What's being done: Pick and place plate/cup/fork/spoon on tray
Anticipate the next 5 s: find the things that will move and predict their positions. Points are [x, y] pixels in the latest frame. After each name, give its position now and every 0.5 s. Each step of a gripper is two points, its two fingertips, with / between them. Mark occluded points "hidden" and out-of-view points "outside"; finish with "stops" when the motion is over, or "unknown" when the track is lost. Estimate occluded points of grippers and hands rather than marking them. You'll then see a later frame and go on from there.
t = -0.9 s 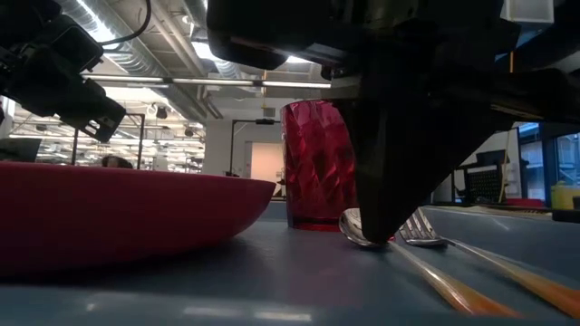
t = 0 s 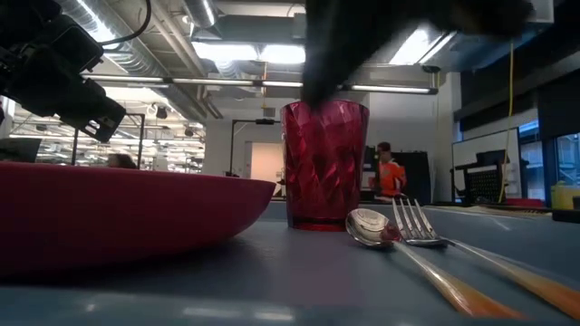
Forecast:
right gripper: [309, 106]/[318, 108] outside outside outside outside outside [459, 60]/[475, 98] [469, 71]/[481, 103] [464, 89]/[480, 114] [464, 83]/[483, 111] [465, 78]/[485, 109]

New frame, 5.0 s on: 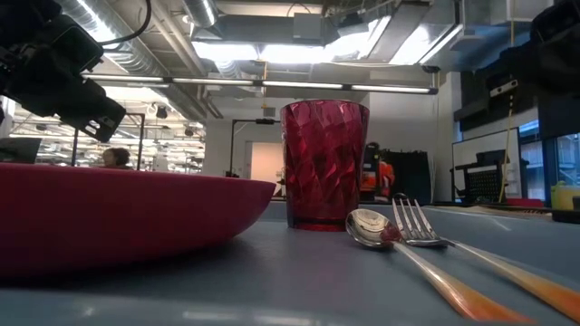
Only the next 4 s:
left gripper: [104, 141]/[125, 111] [104, 141]/[125, 111] [108, 138]/[129, 104] [114, 133]/[140, 96] [115, 134]/[151, 104] [115, 134]/[156, 107] stops

